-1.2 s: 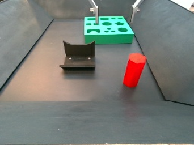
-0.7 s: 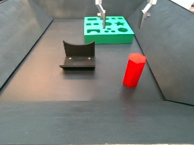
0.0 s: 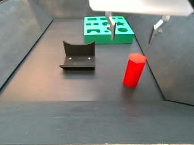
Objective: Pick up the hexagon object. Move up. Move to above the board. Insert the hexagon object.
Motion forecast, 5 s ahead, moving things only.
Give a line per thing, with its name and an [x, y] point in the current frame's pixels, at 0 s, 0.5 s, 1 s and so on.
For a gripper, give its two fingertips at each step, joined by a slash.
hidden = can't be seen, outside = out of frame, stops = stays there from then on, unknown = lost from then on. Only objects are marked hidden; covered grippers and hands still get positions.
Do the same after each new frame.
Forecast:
red hexagonal peg: [134, 70] [134, 70] [134, 70] [133, 70] [132, 69] [133, 67] [133, 58] [126, 40] [118, 20] [113, 5] [112, 0]
gripper: [115, 38]/[147, 42] [118, 48]/[148, 54] [119, 61]/[146, 67] [126, 65]/[138, 68] [126, 65]/[139, 68] [128, 66]/[140, 69] [129, 53]/[143, 56] [117, 34]/[132, 38] [105, 10]/[122, 13] outside outside

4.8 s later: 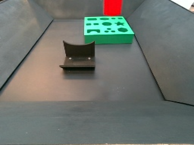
red hexagonal peg: [113, 0] [111, 0] hidden hidden hidden hidden hidden [118, 2] [122, 8] [123, 14] [124, 16]
gripper: outside outside outside outside outside outside outside outside [117, 4]/[126, 4] [119, 10]/[127, 10] [120, 13]/[128, 13]

